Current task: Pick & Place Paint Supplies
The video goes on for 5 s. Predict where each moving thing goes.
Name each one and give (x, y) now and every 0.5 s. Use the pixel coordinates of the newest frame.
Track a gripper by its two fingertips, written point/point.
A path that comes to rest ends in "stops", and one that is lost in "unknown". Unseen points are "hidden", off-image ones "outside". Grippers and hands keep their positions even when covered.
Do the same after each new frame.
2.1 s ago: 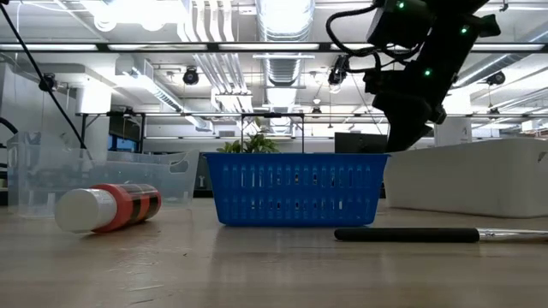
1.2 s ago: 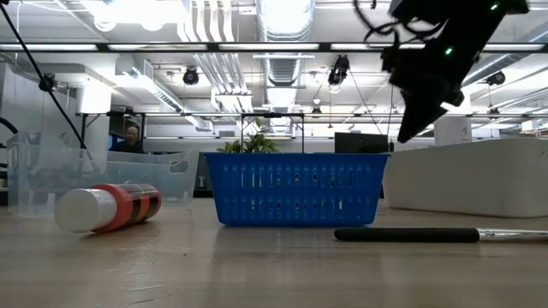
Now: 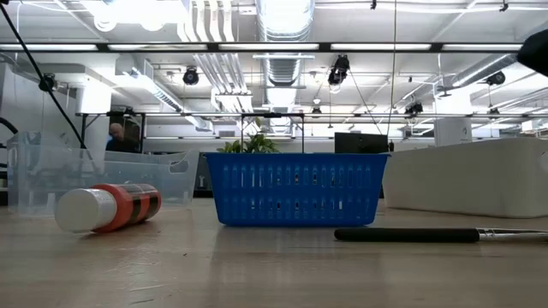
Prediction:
thick black-handled paintbrush: (450, 234) (450, 234) (450, 234) (450, 234) (450, 234) (450, 234) (448, 231) (443, 225) (435, 200) (407, 111) (378, 18)
robot's right gripper: outside outside/(539, 171) outside/(543, 200) outside/(542, 207) outside/(522, 212) outside/(529, 233) outside outside (543, 220)/(543, 220) (499, 123)/(498, 123) (435, 52)/(435, 52)

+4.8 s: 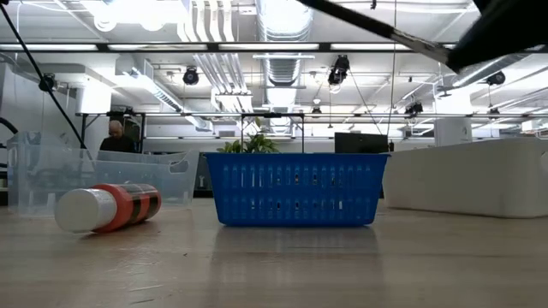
thick black-handled paintbrush: (377, 27) (380, 6) (376, 12) (390, 48) (415, 88) (429, 123) (435, 139) (442, 152) (440, 151) (438, 146) hidden
robot's right gripper: (451, 62)/(451, 62) (420, 34)/(420, 34) (411, 38)/(411, 38) (433, 67)/(433, 67) (451, 98)/(451, 98) (465, 140)/(465, 140) (479, 157)/(479, 157) (484, 161)/(484, 161) (483, 160)/(483, 160) (476, 156)/(476, 156) (477, 158)/(478, 158)

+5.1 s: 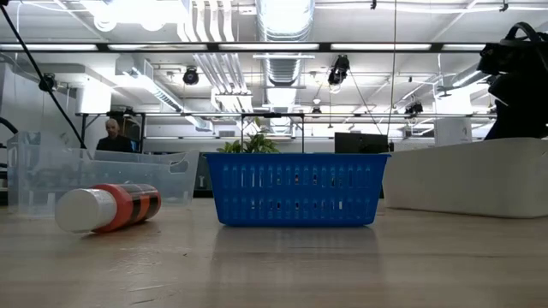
robot's right gripper: (476, 158)/(478, 158) (469, 154)/(475, 153) (445, 113)/(447, 114) (422, 58)/(419, 66) (421, 70)/(418, 76) (434, 66)/(429, 73) (434, 65)/(429, 72) (434, 65)/(429, 72) (434, 65)/(429, 72) (435, 70)/(430, 76) (436, 73)/(431, 78)

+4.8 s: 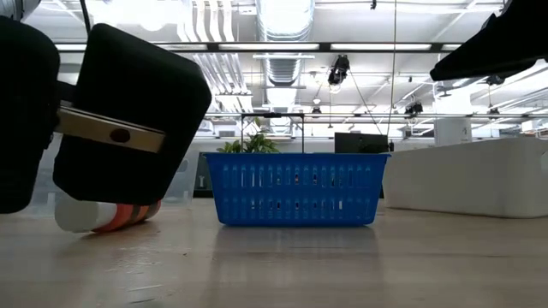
robot's right gripper: (435, 72)/(431, 78) (436, 73)/(431, 79) (436, 78)/(432, 83) (434, 76)/(430, 81) outside/(412, 2) outside outside outside outside outside outside

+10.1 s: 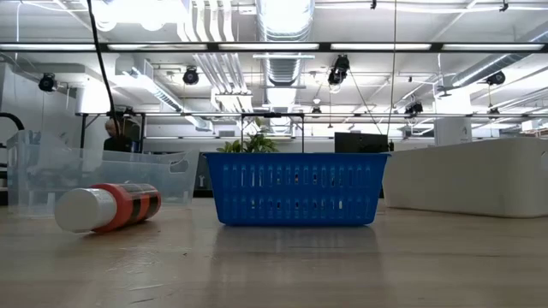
thin dark paintbrush: hidden hidden hidden hidden hidden hidden (245, 30) (254, 24) (264, 19) (271, 7) hidden
robot's left gripper: outside outside outside outside outside outside outside (348, 14)/(348, 15) outside outside outside

